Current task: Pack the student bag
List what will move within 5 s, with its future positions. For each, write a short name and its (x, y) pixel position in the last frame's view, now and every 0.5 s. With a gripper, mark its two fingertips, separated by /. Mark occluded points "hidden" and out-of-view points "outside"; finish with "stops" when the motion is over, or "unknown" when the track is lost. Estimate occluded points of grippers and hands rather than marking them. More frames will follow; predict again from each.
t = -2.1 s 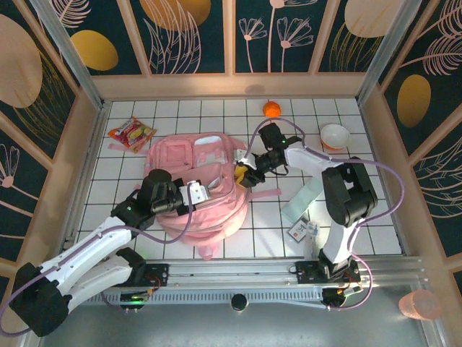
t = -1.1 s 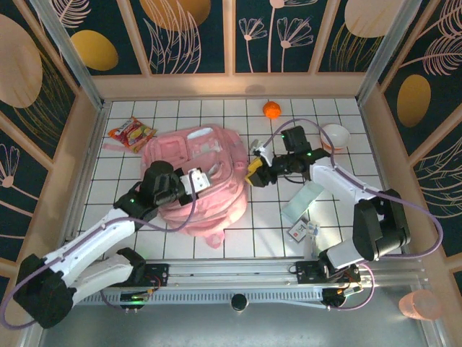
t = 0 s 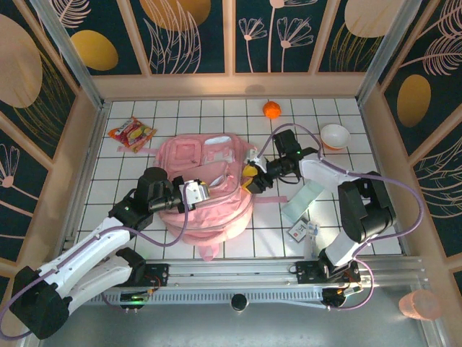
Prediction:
pink backpack: (204, 188) (203, 186) (204, 179) (206, 170) (210, 162) (213, 155) stops
robot's left gripper: (208, 187)/(208, 188) (208, 186)/(208, 187) (205, 172)/(205, 173) (211, 160)/(211, 160) (220, 151)/(220, 151) (228, 136)/(228, 136) (227, 143)/(227, 143) (227, 143)/(227, 143) (228, 143)/(228, 143) (228, 141)/(228, 141) (227, 130)/(227, 130)
robot's right gripper: (242, 187)/(243, 176) (241, 183)/(241, 183) (241, 178)/(241, 178) (237, 172)/(237, 172) (232, 171)/(232, 171) (228, 174)/(228, 174) (257, 147)/(264, 151) (244, 150)/(251, 154) (237, 161)/(245, 161) (239, 162)/(239, 162) (225, 174)/(226, 174)

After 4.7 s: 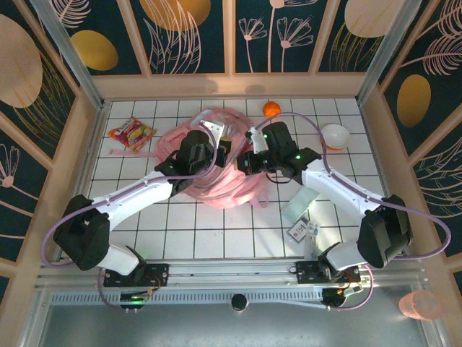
pink backpack: (214, 158) (216, 153) (218, 148) (212, 151) (209, 153) (210, 153) (212, 154) stops
mint green pencil case: (304, 200) (304, 200) (304, 200) (304, 200) (304, 200) (304, 200) (285, 163) (266, 136) (250, 141) hidden hidden
robot's left gripper: (228, 140)/(228, 140) (227, 128)/(228, 128) (225, 118)/(225, 118) (213, 120)/(213, 120) (213, 128)/(213, 128) (215, 128)/(215, 128) (216, 128)/(216, 128) (220, 130)/(220, 130) stops
robot's right gripper: (236, 164)/(236, 164) (223, 177)/(223, 177) (215, 171)/(215, 171) (248, 171)/(261, 180) (297, 190)/(316, 206) (299, 193)/(310, 203) (297, 157)/(308, 167) (262, 121)/(270, 132) (240, 136)/(249, 147) (242, 137)/(255, 151) (298, 180)/(313, 196)

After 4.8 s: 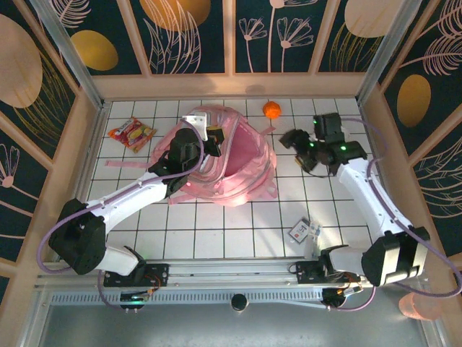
grey ID card holder: (300, 231) (295, 228) (290, 226) (280, 220) stops
clear plastic pen pack: (313, 239) (311, 236) (308, 233) (305, 199) (301, 177) (301, 176) (287, 164) (258, 143) hidden hidden hidden
robot's left gripper: (220, 128)/(220, 128) (220, 129)/(220, 129) (219, 132)/(219, 132) (218, 132)/(218, 132) (218, 132)/(218, 132) (218, 132)/(218, 132) (217, 132)/(217, 132) (217, 132)/(218, 132) (217, 132)/(218, 132) (219, 133)/(219, 133) (203, 122)/(219, 128)
robot's right gripper: (281, 143)/(294, 159) (302, 208)/(320, 225) (292, 229)/(310, 243) (288, 181)/(302, 195) (301, 174)/(316, 186) (292, 175)/(306, 181) (292, 167)/(299, 170) (248, 142)/(254, 146) (239, 150)/(250, 159) (223, 164)/(232, 168) (229, 153)/(229, 153)

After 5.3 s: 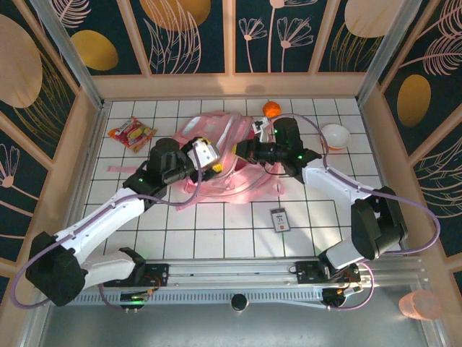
pink backpack: (219, 158) (219, 158) (219, 158) (219, 158) (217, 159) (212, 163) (208, 166) (205, 166) stops
robot's left gripper: (209, 144)/(220, 163) (218, 168)/(219, 169) (222, 170)/(222, 170) (224, 169)/(224, 169) (223, 169)/(223, 169) (205, 173)/(208, 181) (212, 177)/(216, 197) (212, 185)/(212, 185) (198, 186)/(198, 187) (207, 185)/(207, 185) (208, 185)/(208, 185)
robot's right gripper: (232, 151)/(232, 151) (233, 151)/(235, 152) (239, 161)/(251, 164) (233, 173)/(238, 174) (246, 171)/(246, 171) (238, 180)/(238, 180) (223, 188)/(223, 188) (237, 182)/(237, 182) (231, 188)/(235, 187) (215, 191)/(222, 187) (215, 192)/(219, 189)

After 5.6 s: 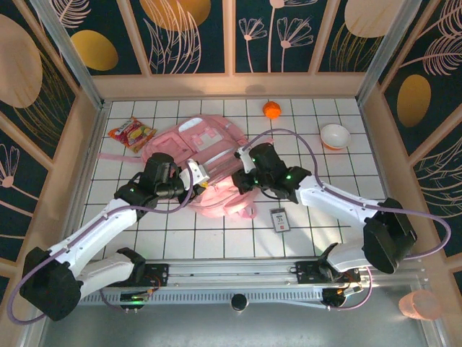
pink backpack: (201, 166) (201, 166) (201, 166) (201, 166) (201, 166) (201, 168) (200, 171) (199, 174) (199, 179) (200, 182) (201, 186)
robot's left gripper: (206, 184)/(206, 184) (208, 183)/(208, 183) (209, 183)/(209, 183) (210, 182)/(210, 182) (210, 181)/(210, 181) (209, 176)/(214, 188) (218, 184)/(219, 190) (208, 191)/(208, 191) (220, 186)/(223, 202) (217, 192)/(217, 192) (213, 203)/(213, 203)
robot's right gripper: (233, 178)/(233, 178) (223, 204)/(231, 194) (216, 195)/(224, 183) (218, 188)/(220, 184) (224, 183)/(224, 183) (230, 189)/(230, 189) (227, 193)/(228, 193) (242, 186)/(242, 186) (230, 198)/(230, 198) (240, 189)/(240, 189) (249, 174)/(249, 174)

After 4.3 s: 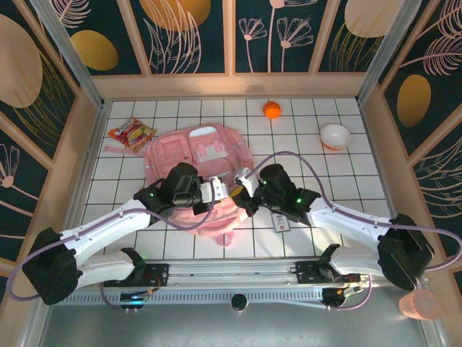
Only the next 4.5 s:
pink backpack: (199, 179) (201, 185) stops
robot's left gripper: (221, 194)/(221, 194) (215, 198)/(215, 198) (213, 204)/(213, 204) (211, 197)/(213, 215) (206, 194)/(210, 213) (206, 184)/(213, 204) (207, 191)/(211, 210) (207, 192)/(211, 209) (207, 201)/(207, 201) (201, 196)/(201, 196)
robot's right gripper: (232, 196)/(232, 196) (250, 180)/(250, 180) (248, 173)/(250, 171) (241, 186)/(244, 173) (240, 189)/(242, 176) (240, 190)/(242, 177) (239, 192)/(240, 179) (238, 190)/(240, 177) (238, 191)/(240, 178) (232, 194)/(233, 181)

